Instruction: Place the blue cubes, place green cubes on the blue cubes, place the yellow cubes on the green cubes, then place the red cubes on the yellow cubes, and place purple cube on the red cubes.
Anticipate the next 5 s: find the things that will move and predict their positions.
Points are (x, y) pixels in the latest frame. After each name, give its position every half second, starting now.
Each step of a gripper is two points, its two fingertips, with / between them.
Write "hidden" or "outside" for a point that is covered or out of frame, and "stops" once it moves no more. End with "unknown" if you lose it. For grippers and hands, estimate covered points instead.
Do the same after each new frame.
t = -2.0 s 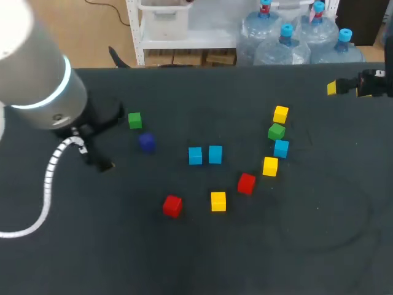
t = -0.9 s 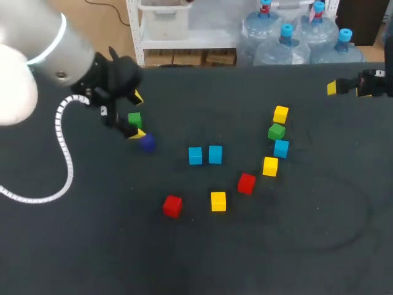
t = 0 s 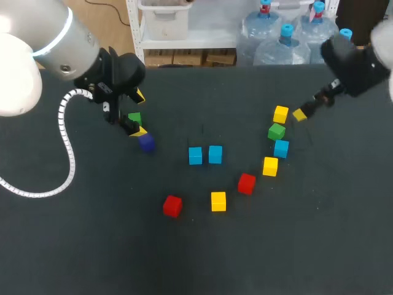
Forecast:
blue cube: (281, 149) (281, 149) (281, 149) (281, 149) (281, 149) (281, 149) (286, 152) (291, 156) stops
robot's right gripper: (298, 117)/(317, 102) (294, 121)/(303, 104) (293, 150)/(294, 131) (293, 158)/(292, 136) (285, 159)/(283, 137) (283, 158)/(282, 137) (285, 154)/(285, 146) (293, 156)/(294, 148) (298, 165)/(299, 149) (295, 169)/(295, 146) (294, 167)/(294, 150)

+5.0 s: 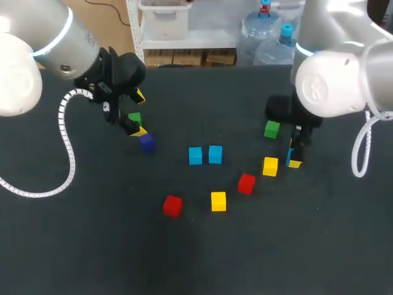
blue cube: (294, 157) (292, 152) (269, 137) (248, 145) (239, 154) (237, 154) (236, 152) stops
robot's right gripper: (294, 167)/(294, 150) (293, 159)/(293, 150) (273, 140)/(272, 131) (248, 152)/(247, 143) (240, 162)/(237, 153) (240, 158)/(236, 150) (241, 158)/(236, 150) (234, 157)/(231, 149) stops

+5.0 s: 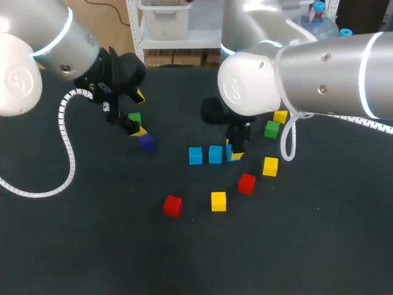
robot's right gripper: (235, 158)/(232, 150) (234, 157)/(231, 149) (235, 157)/(231, 149) (236, 159)/(232, 149) (240, 161)/(233, 138) (245, 154)/(240, 131) (245, 149)/(239, 125) (257, 138)/(259, 114) (266, 138)/(273, 118) (271, 138)/(277, 119) (271, 142)/(276, 128)

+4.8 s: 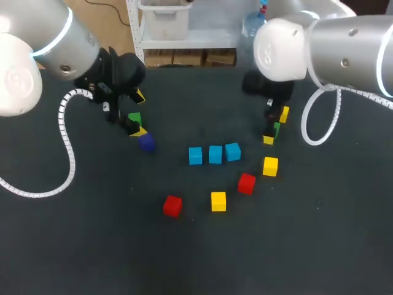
green cube: (272, 130) (273, 138) (265, 133) (242, 131) (231, 139) (230, 146) (228, 148) stops
robot's right gripper: (270, 143)/(276, 124) (274, 141)/(277, 134) (268, 138)/(270, 130) (245, 131)/(245, 123) (234, 143)/(233, 134) (232, 151)/(231, 143) (230, 152)/(228, 143) stops

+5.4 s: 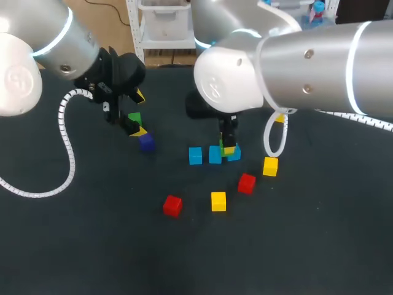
robot's left gripper: (141, 102)/(142, 132) (141, 102)/(142, 132) (141, 102)/(142, 132) (141, 102)/(142, 132) (141, 102)/(142, 132) (141, 102)/(142, 132) (141, 102)/(142, 132) (124, 85)/(126, 114) (139, 89)/(141, 114) (129, 102)/(129, 124) (133, 104)/(133, 127)
robot's right gripper: (230, 152)/(228, 143) (230, 150)/(228, 141) (230, 152)/(228, 128) (248, 127)/(245, 105) (272, 120)/(268, 98) (282, 125)/(279, 102) (281, 125)/(275, 103) stops

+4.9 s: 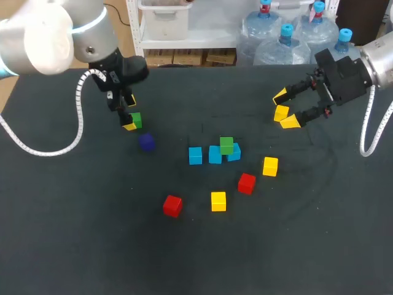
green cube: (135, 120) (135, 120) (135, 120) (135, 121) (135, 123) (141, 119) (157, 127) (177, 142) (187, 143) (193, 140) (196, 137)
robot's left gripper: (132, 105)/(132, 127) (136, 106)/(136, 128) (135, 110)/(135, 131) (135, 112)/(136, 134) (135, 122)/(135, 132) (140, 114)/(140, 122) (157, 122)/(157, 130) (174, 136)/(174, 147) (191, 141)/(190, 151) (200, 133)/(198, 143) (195, 135)/(194, 145)

